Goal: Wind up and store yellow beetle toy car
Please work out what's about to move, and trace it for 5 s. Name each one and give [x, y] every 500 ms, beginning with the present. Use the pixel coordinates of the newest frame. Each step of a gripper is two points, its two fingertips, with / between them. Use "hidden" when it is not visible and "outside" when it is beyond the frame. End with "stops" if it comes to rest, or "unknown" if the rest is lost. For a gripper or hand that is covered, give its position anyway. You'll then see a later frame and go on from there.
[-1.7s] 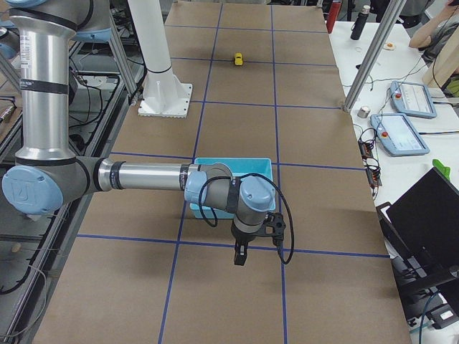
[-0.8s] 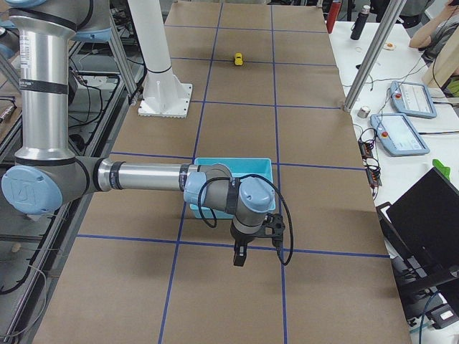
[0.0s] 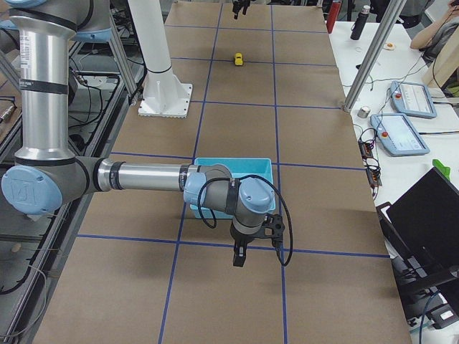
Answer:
robot's left gripper: [245, 16]/[237, 20] [243, 30]/[232, 33] [243, 41]/[230, 44] [244, 48]/[231, 50] [246, 53]/[233, 53] [247, 55]/[233, 55] [245, 57]/[232, 57] [245, 59]/[232, 59] [245, 60]/[232, 59] [242, 61]/[235, 61] [242, 63]/[236, 62]

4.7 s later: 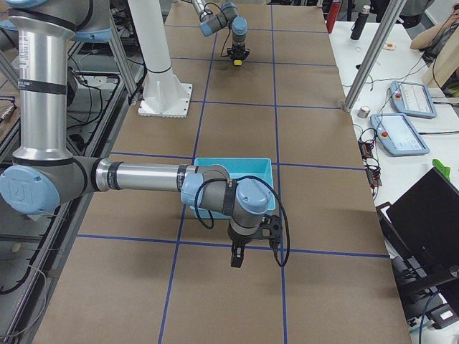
robot's left gripper: [242, 61]/[236, 61] [242, 64]/[236, 63] [241, 66]/[234, 65] [240, 68]/[233, 67] [239, 70]/[232, 69] [238, 69]/[232, 68] [237, 67]/[231, 66] [236, 64]/[230, 63] [235, 64]/[229, 63] stops

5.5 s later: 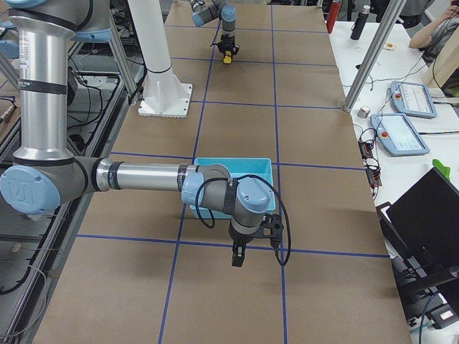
yellow beetle toy car: [227, 57] [227, 57] [226, 56] [225, 55] [225, 54] [224, 54] [224, 54] [223, 57] [220, 65] [212, 86] [205, 108]
robot's left gripper: [232, 60]/[226, 59] [231, 59]/[225, 58] [230, 59]/[224, 57] [230, 58]/[224, 57] [229, 57]/[223, 56] [229, 56]/[223, 55] [229, 56]/[223, 55] [228, 55]/[222, 53] [231, 54]/[219, 51] stops

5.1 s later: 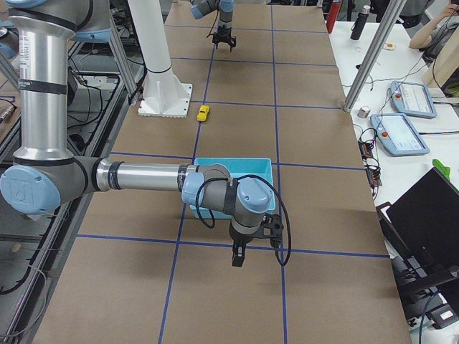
robot's left gripper: [231, 53]/[219, 50] [233, 50]/[221, 48] [242, 36]/[229, 36] [249, 17]/[239, 19] [248, 6]/[243, 9] [247, 3]/[244, 6] [252, 0]/[248, 4] outside/[251, 2] outside/[252, 3] outside/[251, 3] outside/[248, 2]
robot's right gripper: [238, 236]/[235, 262] [243, 229]/[242, 255] [253, 188]/[259, 211] [253, 149]/[263, 170] [248, 132]/[264, 149] [231, 118]/[248, 130] [211, 107]/[226, 117] [194, 110]/[210, 115] [198, 118]/[213, 122] [197, 114]/[212, 118] [193, 117]/[208, 120]

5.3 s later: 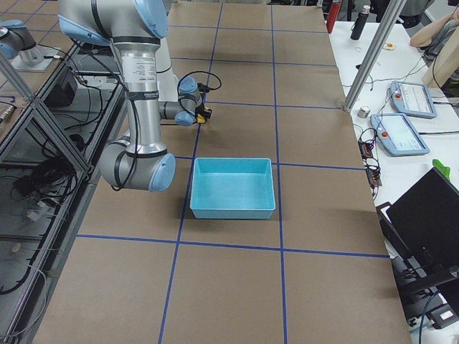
yellow beetle toy car: [202, 115] [216, 125] [230, 136] [237, 159] [235, 189] [236, 194] [237, 199] [237, 201] hidden hidden hidden
robot's right gripper: [197, 118]/[208, 120] [209, 117]/[217, 119] [227, 129]/[236, 132] [237, 156]/[248, 158] [230, 191]/[242, 193] [231, 198]/[246, 199] [235, 178]/[256, 184] [246, 178]/[265, 193] [244, 191]/[261, 209] [255, 214]/[269, 236] [260, 226]/[261, 252]

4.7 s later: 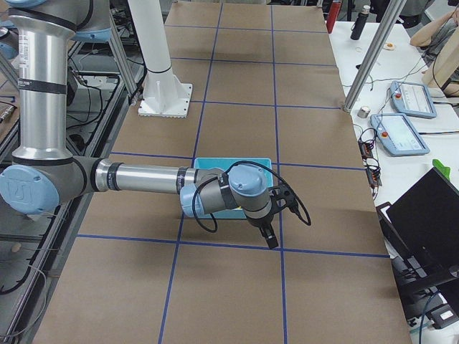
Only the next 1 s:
robot's right gripper: [261, 220]/[272, 244] [255, 229]/[251, 255] [250, 228]/[242, 253]

